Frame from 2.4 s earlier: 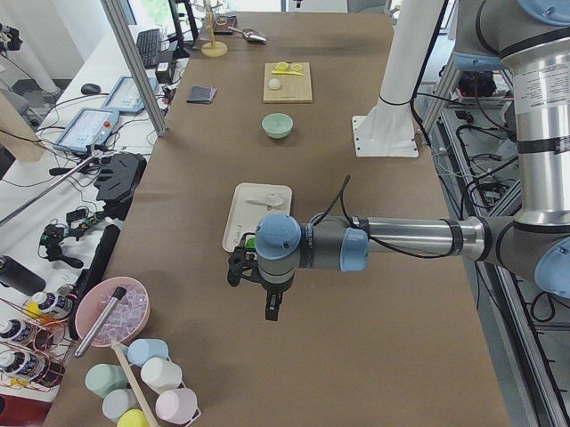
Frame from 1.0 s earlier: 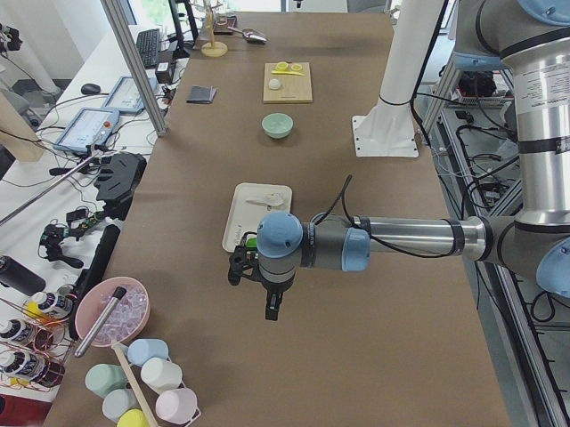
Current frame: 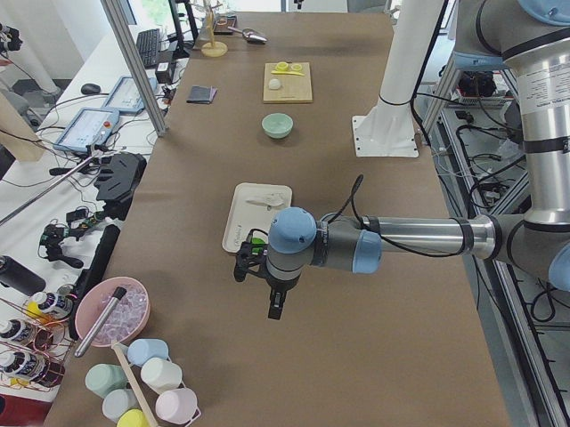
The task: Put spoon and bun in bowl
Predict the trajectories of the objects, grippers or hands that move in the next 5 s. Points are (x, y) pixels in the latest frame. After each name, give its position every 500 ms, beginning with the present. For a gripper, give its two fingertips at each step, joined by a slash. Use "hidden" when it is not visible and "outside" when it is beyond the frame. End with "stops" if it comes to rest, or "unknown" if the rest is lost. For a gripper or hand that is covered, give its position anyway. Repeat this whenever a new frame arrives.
white spoon: (266, 201) (266, 201) (266, 201) (266, 201) (266, 201) (266, 201) (266, 201) (265, 193) (264, 184) (263, 175) (266, 140)
robot's left gripper: (274, 311)/(280, 278) (271, 310)/(278, 278) (260, 298)/(266, 266) (243, 262)/(249, 233) (242, 228)/(246, 204) (248, 209)/(251, 190) (253, 201)/(256, 187) (258, 203)/(260, 192) (259, 203)/(260, 197) (257, 183)/(258, 180) (258, 141)/(259, 137)
robot's right gripper: (301, 9)/(298, 3) (301, 10)/(298, 5) (300, 9)/(297, 5) (294, 13)/(293, 8) (283, 29)/(281, 25) (279, 53)/(277, 48) (278, 61)/(275, 54) (276, 63)/(274, 56) (275, 64)/(273, 57) (273, 66)/(271, 59) (270, 73)/(268, 66)

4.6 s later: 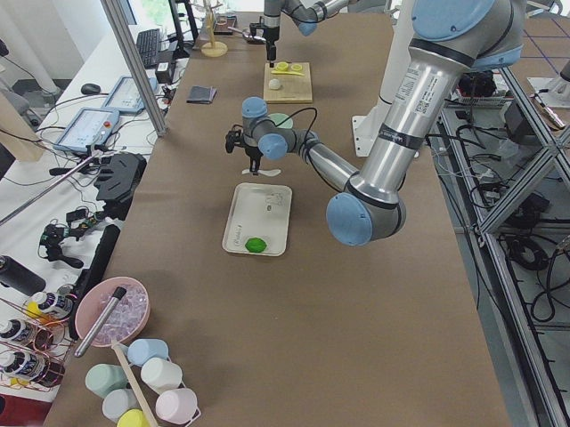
white spoon: (263, 173) (267, 129) stops
white round bun: (274, 84) hidden hidden hidden hidden (273, 81) (275, 96) (277, 111) (278, 122) (279, 128) (279, 129)
robot's left gripper: (256, 173)/(256, 170) (261, 132)/(261, 129) (265, 121)/(265, 118) (270, 123)/(270, 117) (266, 124)/(265, 107) (242, 135)/(240, 115) (229, 180)/(232, 158) (233, 200)/(237, 177) (232, 204)/(236, 182) (218, 241)/(230, 218) (216, 285)/(232, 259)
robot's right gripper: (272, 67)/(270, 60) (271, 75)/(268, 67) (274, 81)/(271, 72) (276, 84)/(273, 75) (276, 85)/(274, 80) (274, 83)/(274, 81) (271, 100)/(271, 99) (275, 119)/(275, 115) (274, 101)/(275, 94) (268, 60)/(267, 52) (276, 31)/(272, 24)

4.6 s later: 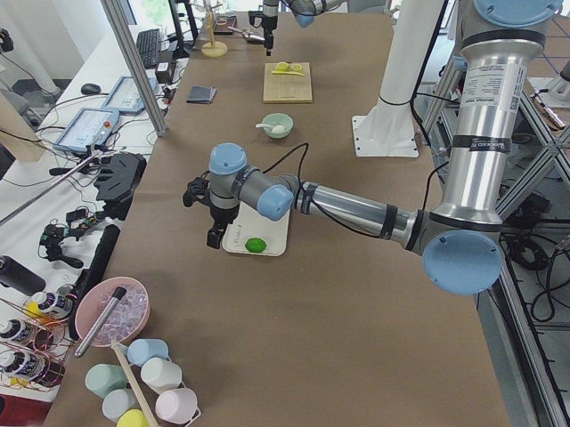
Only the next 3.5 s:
robot's left gripper: (215, 253)/(229, 231) (218, 295)/(235, 267) (237, 320)/(249, 288) (238, 320)/(249, 288) (244, 317)/(254, 285) stops
robot's right gripper: (270, 51)/(268, 43) (278, 27)/(274, 20) (284, 19)/(280, 12) (285, 18)/(282, 12) (289, 19)/(285, 14) (291, 19)/(287, 14) (290, 16)/(287, 10) (289, 15)/(286, 8)

